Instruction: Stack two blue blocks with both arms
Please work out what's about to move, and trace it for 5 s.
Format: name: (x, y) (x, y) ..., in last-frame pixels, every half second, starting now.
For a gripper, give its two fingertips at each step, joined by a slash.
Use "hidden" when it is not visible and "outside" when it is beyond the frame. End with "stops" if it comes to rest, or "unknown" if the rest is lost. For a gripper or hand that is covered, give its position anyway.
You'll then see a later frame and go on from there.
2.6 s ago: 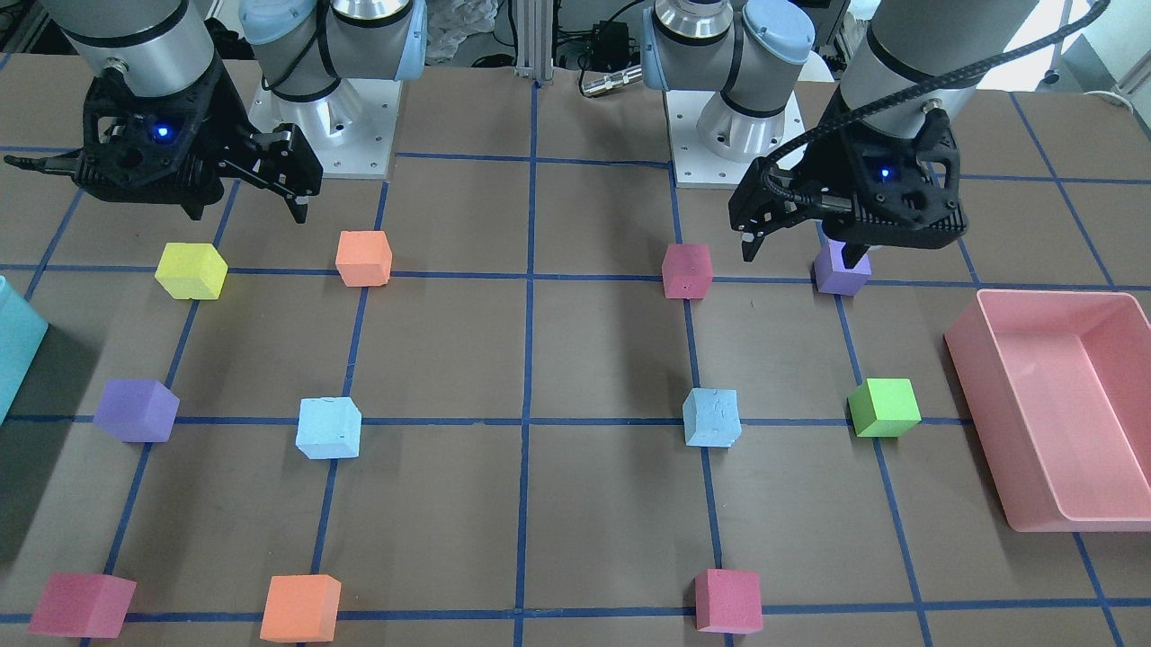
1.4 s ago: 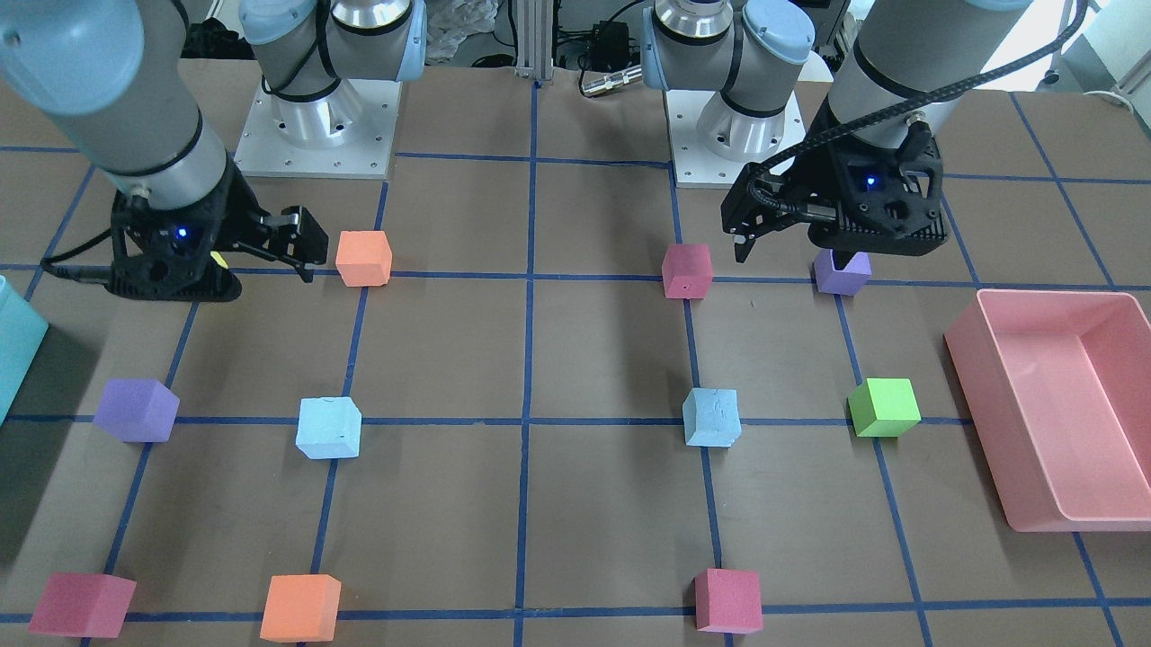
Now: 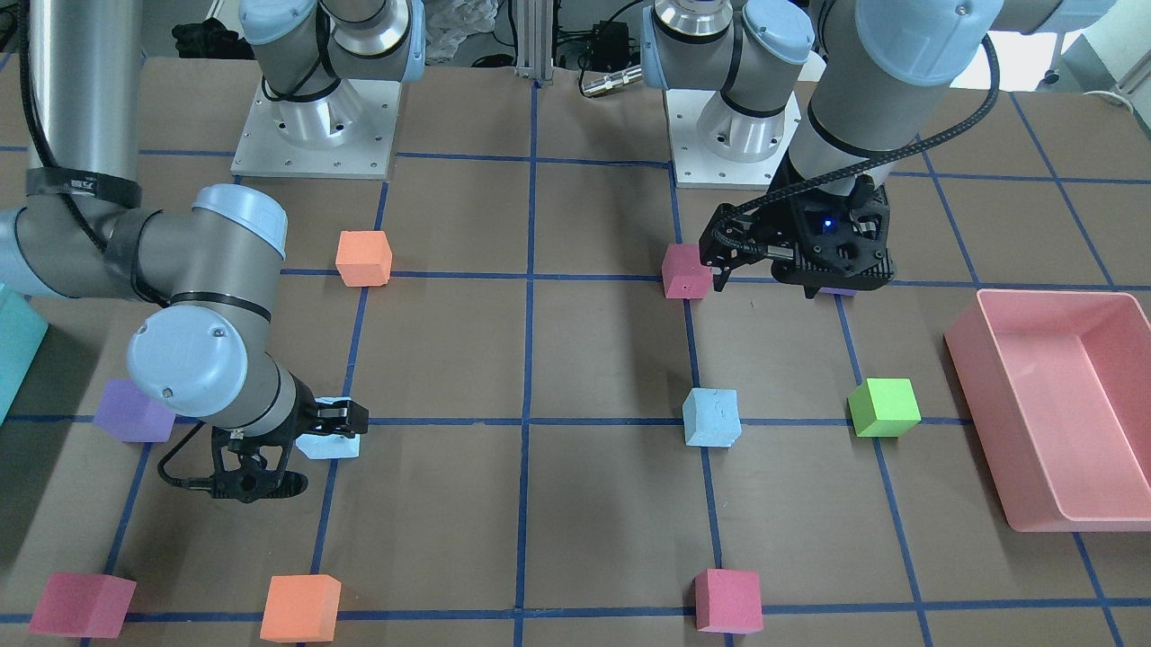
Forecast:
light blue block: (329, 428) (329, 428) (365, 461) (405, 497) (442, 531) (468, 554) (495, 577) (510, 588) (513, 585) stops
light blue block: (712, 417) (712, 417) (712, 417) (712, 417) (712, 417) (712, 417) (712, 417) (712, 417) (713, 421) (717, 432) (712, 448)
robot's left gripper: (801, 293)/(719, 287) (798, 299)/(717, 294) (792, 337)/(714, 332) (767, 376)/(697, 371) (754, 387)/(688, 383) (743, 401)/(680, 397) (739, 414)/(678, 410) (736, 418)/(681, 414) (730, 420)/(693, 418) (737, 435)/(702, 433) (739, 439)/(702, 437)
robot's right gripper: (350, 431)/(278, 431) (358, 424)/(292, 423) (352, 429)/(310, 429) (380, 468)/(335, 468) (472, 527)/(424, 528) (523, 561)/(477, 561) (531, 568)/(487, 568) (533, 570)/(489, 570) (537, 572)/(492, 572) (548, 571)/(480, 571) (542, 556)/(463, 555)

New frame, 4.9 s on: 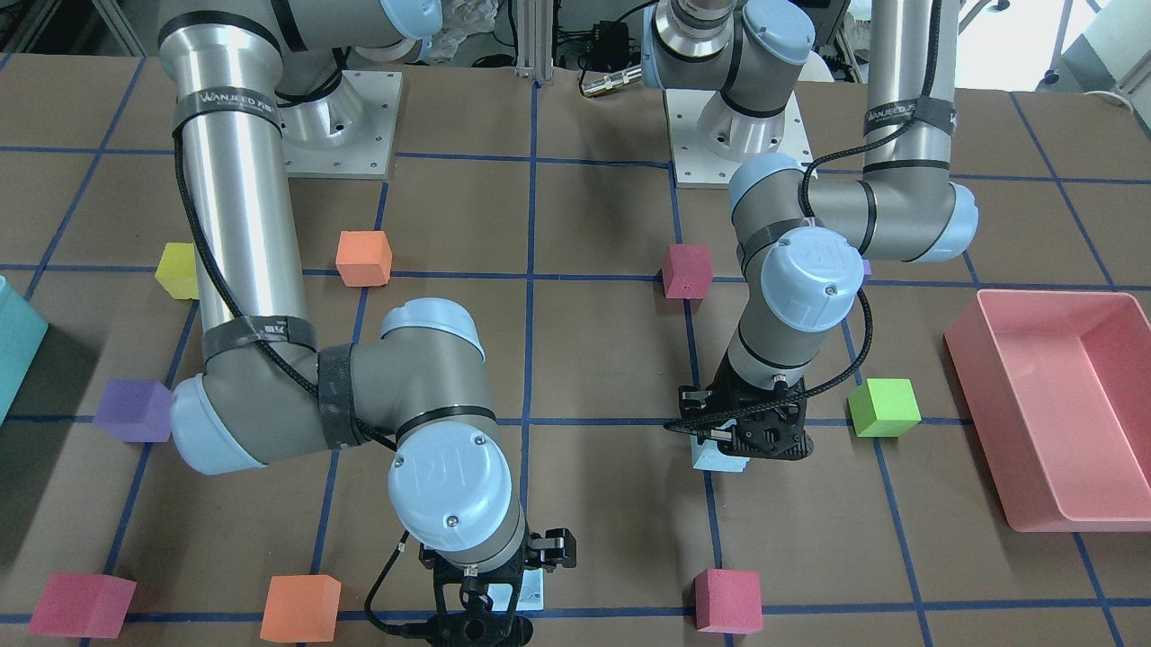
light blue block: (719, 440) (677, 485) (635, 529) (563, 559) (519, 573) stops
robot's left gripper: (739, 439)/(703, 437) (732, 453)/(692, 450) (674, 516)/(630, 513) (575, 560)/(530, 559) (548, 569)/(504, 568) (546, 572)/(503, 570) (540, 572)/(498, 571) (554, 566)/(479, 563) (648, 539)/(555, 532) (752, 401)/(655, 399) (787, 299)/(698, 294)
robot's right gripper: (547, 562)/(469, 562) (485, 500)/(399, 496) (356, 391)/(262, 394) (345, 277)/(257, 282) (346, 257)/(258, 262) (343, 259)/(255, 263) (340, 251)/(251, 254) (337, 238)/(247, 241) stops

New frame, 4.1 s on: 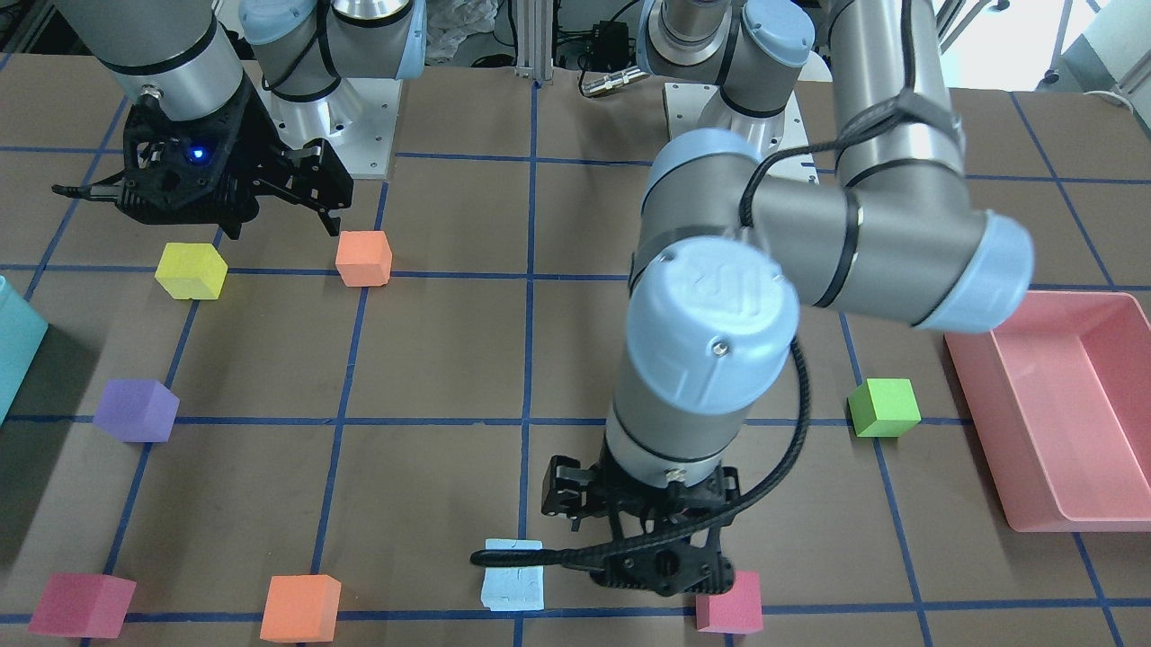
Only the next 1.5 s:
robot's left gripper: (674, 525)/(579, 519) (767, 376)/(670, 373) (789, 297)/(701, 293) (815, 285)/(725, 283)

